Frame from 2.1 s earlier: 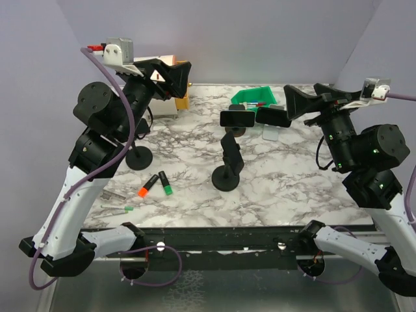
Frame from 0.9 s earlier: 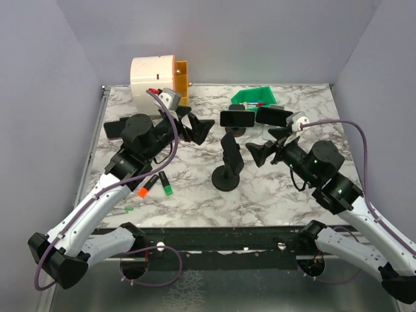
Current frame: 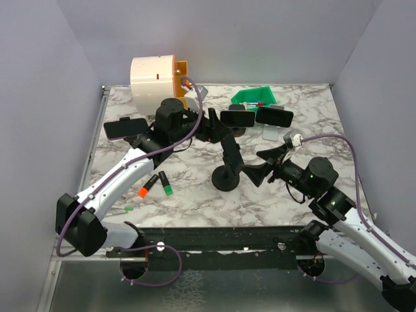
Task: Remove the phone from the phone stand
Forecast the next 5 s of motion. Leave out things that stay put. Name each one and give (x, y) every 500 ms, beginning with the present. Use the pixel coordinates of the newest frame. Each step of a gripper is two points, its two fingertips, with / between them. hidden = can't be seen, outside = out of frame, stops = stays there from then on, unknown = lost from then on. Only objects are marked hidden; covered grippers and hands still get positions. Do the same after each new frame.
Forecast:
robot's left gripper: (219, 126)/(232, 130) (230, 138)/(232, 139) (232, 139)/(232, 140) (232, 140)/(232, 140) (228, 138)/(235, 142) (188, 109)/(209, 115) (176, 123)/(198, 128) (173, 123)/(196, 130) (173, 124)/(196, 131) stops
robot's right gripper: (241, 166)/(256, 153) (242, 167)/(256, 153) (242, 167)/(256, 153) (243, 168)/(257, 154) (245, 162)/(261, 150) (253, 132)/(276, 129) (235, 132)/(259, 122) (227, 148)/(248, 135) (219, 152)/(240, 139) stops

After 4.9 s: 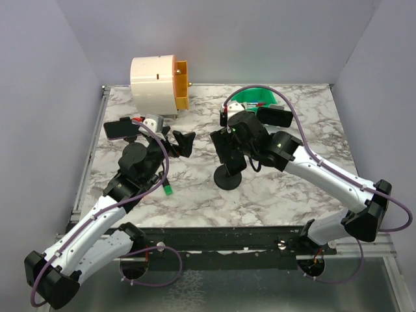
robot's left gripper: (170, 126)/(194, 132) (171, 126)/(194, 132) (171, 126)/(194, 132) (176, 127)/(199, 135) (195, 131)/(213, 145) (210, 142)/(222, 155) (217, 149)/(230, 163) (220, 145)/(233, 156) (222, 145)/(232, 154) (225, 147)/(232, 152) (228, 149)/(231, 151)
robot's right gripper: (218, 151)/(240, 140) (218, 151)/(239, 139) (219, 149)/(237, 140) (225, 148)/(244, 140) (228, 145)/(248, 139) stops

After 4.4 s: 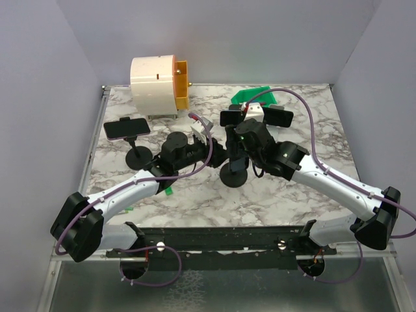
black smartphone: (237, 152) (237, 153) (237, 154) (236, 154) (235, 155) (236, 155) (238, 155) (239, 155) (240, 156) (234, 164) (232, 167)
robot's left gripper: (224, 146)/(232, 153) (228, 149)/(231, 151) (228, 151)/(231, 152) (225, 152)/(228, 153) (225, 152)/(227, 154) (225, 153)/(228, 154) (228, 153)/(230, 154) (230, 152)/(232, 153) (232, 153)/(234, 154) (228, 147)/(230, 147) (227, 147)/(232, 148)
robot's right gripper: (227, 143)/(247, 140) (228, 143)/(248, 140) (230, 144)/(250, 142) (229, 144)/(249, 143) (229, 145)/(249, 144) (231, 145)/(250, 146) (233, 146)/(253, 146) (234, 147)/(253, 147) (235, 149)/(254, 148) (226, 158)/(243, 154) (224, 160)/(239, 155)

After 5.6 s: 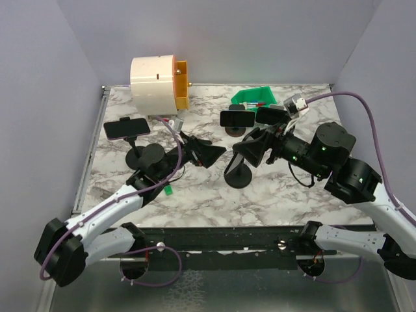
black smartphone: (238, 154) (236, 141) (231, 139) (226, 140) (223, 140) (222, 139) (221, 140) (213, 150) (203, 168) (206, 185) (210, 185)
robot's left gripper: (211, 141)/(225, 147) (206, 127)/(221, 146) (215, 138)/(223, 154) (220, 141)/(225, 149) (220, 140)/(223, 144) (221, 140)/(224, 144) (222, 142)/(222, 143) (213, 147)/(213, 147) (202, 172)/(202, 172) (206, 187)/(206, 187) (209, 187)/(209, 186)
robot's right gripper: (235, 144)/(249, 134) (231, 133)/(249, 124) (222, 129)/(241, 122) (218, 131)/(236, 124) (216, 129)/(235, 125) (215, 128)/(234, 125) (214, 130)/(233, 126) (216, 135)/(239, 129) (241, 157)/(262, 148) (244, 156)/(265, 146) (246, 156)/(266, 146)

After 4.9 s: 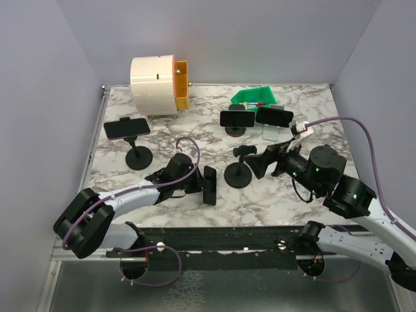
robot's left gripper: (209, 187)/(209, 187) (209, 186)/(210, 186) (205, 187)/(208, 186) (200, 189)/(205, 188) (195, 191)/(203, 189) (194, 181)/(208, 180) (189, 137)/(205, 142) (176, 137)/(193, 142) stops
robot's right gripper: (245, 156)/(266, 146) (246, 155)/(268, 146) (248, 155)/(269, 146) (248, 155)/(269, 146) (248, 156)/(269, 147) (248, 156)/(270, 149) (248, 164)/(268, 158) (239, 174)/(255, 167) (238, 165)/(249, 162) (237, 162)/(246, 160) (237, 157)/(242, 156)

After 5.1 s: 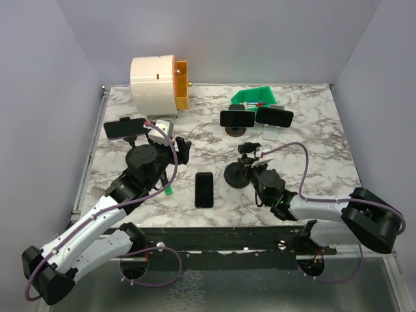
black round-base phone stand: (241, 166) (282, 145) (316, 135) (320, 137) (320, 140) stops
robot's left gripper: (173, 137)/(190, 141) (174, 138)/(191, 142) (175, 138)/(192, 142) (176, 138)/(193, 143) (177, 139)/(194, 143) (179, 139)/(195, 145) (180, 140)/(196, 145) (182, 141)/(198, 147) (182, 141)/(198, 147) (184, 142)/(200, 148) (186, 143)/(202, 150)
robot's right gripper: (239, 157)/(244, 156) (285, 136)/(290, 138) (321, 126)/(324, 129) (327, 131)/(330, 134) (317, 130)/(332, 142) (315, 134)/(333, 150) (290, 120)/(311, 124) (250, 101)/(265, 102) (248, 104)/(264, 104) (257, 97)/(273, 93) (246, 107)/(256, 102)

